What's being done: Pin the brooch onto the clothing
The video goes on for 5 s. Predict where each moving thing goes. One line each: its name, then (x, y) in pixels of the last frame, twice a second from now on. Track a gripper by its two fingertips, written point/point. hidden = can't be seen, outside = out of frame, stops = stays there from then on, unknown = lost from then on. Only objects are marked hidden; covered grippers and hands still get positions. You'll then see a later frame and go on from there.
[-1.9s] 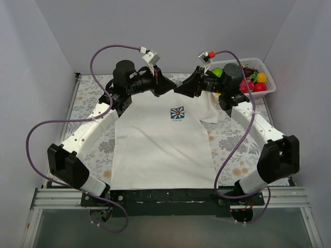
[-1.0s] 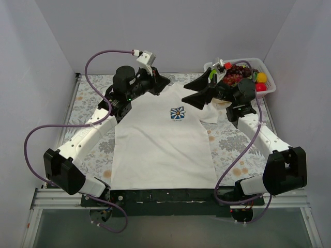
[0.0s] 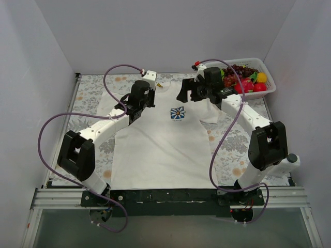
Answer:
robot's left gripper: (152, 96)/(153, 96) (144, 97)/(145, 97) (132, 101)/(133, 101) (131, 103)/(132, 103) (134, 104)/(134, 105) (138, 106)/(139, 107) (149, 103)/(150, 103) (148, 98)/(149, 98) (147, 97)/(147, 97) (148, 95)/(149, 94) (149, 94)/(150, 94)
robot's right gripper: (178, 98)/(190, 95) (178, 98)/(191, 95) (177, 104)/(190, 101) (177, 104)/(190, 101) (177, 104)/(190, 101) (179, 104)/(192, 101) (179, 103)/(192, 101) (174, 104)/(186, 101) (161, 109)/(169, 106) (149, 105)/(156, 103) (151, 106)/(151, 106)

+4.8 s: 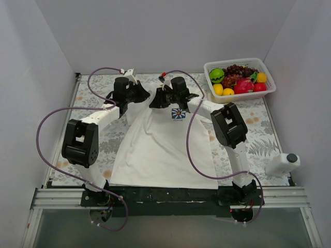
round brooch: (150, 94) (150, 95) (147, 95) (151, 101) (154, 103) (156, 103) (157, 103) (157, 104) (156, 102) (155, 99) (155, 95)
white T-shirt with daisy print: (165, 134) (165, 135) (165, 136) (166, 139) stops
robot's left gripper: (149, 94)/(150, 94) (148, 94)/(149, 94) (146, 95)/(147, 95) (151, 100)/(151, 100) (153, 101)/(154, 102) (154, 102)/(154, 102) (155, 102)/(155, 103) (155, 103)/(155, 103) (155, 101)/(155, 101) (154, 95)/(154, 96) (154, 92)/(155, 92)
robot's right gripper: (150, 105)/(151, 105) (151, 106)/(151, 106) (153, 108)/(161, 103) (164, 100)/(169, 91) (160, 103)/(162, 93) (155, 109)/(155, 101) (156, 106)/(155, 104) (156, 106)/(156, 106) (156, 104)/(156, 104) (155, 99)/(155, 99) (154, 96)/(154, 96)

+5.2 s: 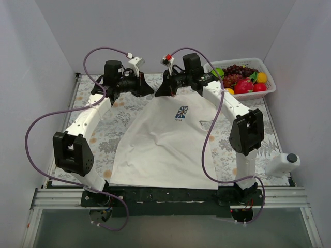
round brooch: (155, 93) (154, 97) (153, 101) (151, 102) (150, 103) (151, 102) (151, 101) (151, 100) (145, 93) (132, 87) (130, 89)
white T-shirt with daisy print: (168, 139) (168, 140) (167, 140) (167, 140) (167, 141) (167, 141) (167, 142) (167, 142) (165, 139) (159, 134) (158, 133)
robot's left gripper: (155, 91)/(155, 91) (158, 93)/(158, 93) (154, 98)/(154, 99) (151, 101)/(151, 101) (149, 102)/(150, 102) (150, 101)/(150, 102) (150, 101)/(150, 102) (149, 99)/(150, 100) (148, 95)/(148, 96) (129, 74)/(138, 72) (115, 104)/(132, 98)
robot's right gripper: (154, 95)/(154, 95) (157, 97)/(157, 97) (153, 102)/(153, 102) (151, 104)/(151, 104) (150, 105)/(150, 105) (151, 104)/(151, 104) (152, 106)/(153, 102) (169, 101)/(171, 91) (168, 97)/(173, 90) (175, 88)/(188, 83) (187, 115)/(201, 111)

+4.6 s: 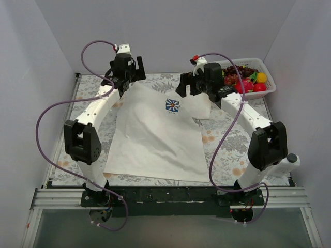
white T-shirt with daisy print: (158, 133) (158, 133) (158, 133) (158, 132) (159, 130) (161, 129) (161, 129) (162, 129) (163, 126) (164, 106) (165, 86)
robot's left gripper: (125, 75)/(142, 72) (113, 109)/(129, 102) (106, 147)/(120, 134) (107, 159)/(119, 145) (108, 162)/(120, 147) (117, 171)/(128, 159) (116, 173)/(129, 163) (122, 176)/(133, 169) (129, 176)/(130, 175) (134, 88)/(135, 87) (96, 26)/(97, 25)
robot's right gripper: (177, 90)/(190, 86) (189, 121)/(204, 118) (198, 162)/(212, 162) (198, 175)/(198, 175) (212, 145)/(212, 145) (212, 147)/(212, 147) (217, 144)/(217, 144) (216, 143)/(216, 143) (215, 143)/(215, 143) (217, 89)/(217, 89) (241, 42)/(241, 42)

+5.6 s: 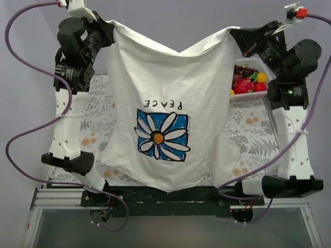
round brooch: hidden hidden hidden hidden hidden hidden hidden (140, 86) (141, 88) (141, 91) (141, 98)
white T-shirt with daisy print: (169, 111) (154, 68) (153, 58) (153, 92) (153, 91) (152, 67) (154, 44) (158, 91) (160, 103) (161, 115) (163, 123)
robot's left gripper: (109, 24)/(110, 24) (88, 25)/(88, 24) (73, 13)/(74, 13) (65, 14)/(66, 13) (88, 34)/(89, 34) (89, 22)/(90, 21) (81, 15)/(81, 14) (107, 106)/(107, 105) (108, 126)/(109, 125) (111, 146)/(112, 146) (109, 159)/(113, 154)
robot's right gripper: (233, 29)/(233, 29) (212, 18)/(212, 18) (233, 22)/(233, 22) (244, 29)/(244, 29) (221, 33)/(221, 33) (208, 11)/(208, 11) (223, 8)/(223, 8) (206, 111)/(206, 111) (210, 134)/(210, 134) (212, 157)/(212, 157) (214, 170)/(214, 170)

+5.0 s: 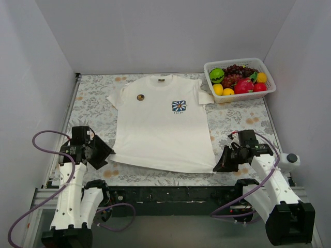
robot's left gripper: (107, 162)/(114, 152) (105, 138)/(117, 124) (112, 103)/(112, 102) (110, 100)/(111, 99) (104, 102)/(104, 101) (103, 98)/(104, 97) (117, 96)/(118, 96) (113, 101)/(114, 100) (111, 101)/(111, 101) (130, 104)/(130, 104) (131, 126)/(131, 126)
robot's right gripper: (214, 170)/(214, 170) (207, 143)/(218, 147) (191, 132)/(204, 133) (191, 136)/(203, 136) (190, 136)/(202, 136) (190, 136)/(202, 136) (189, 136)/(201, 136) (188, 132)/(200, 131) (187, 136)/(199, 135) (186, 136)/(198, 136) (185, 138)/(197, 137)

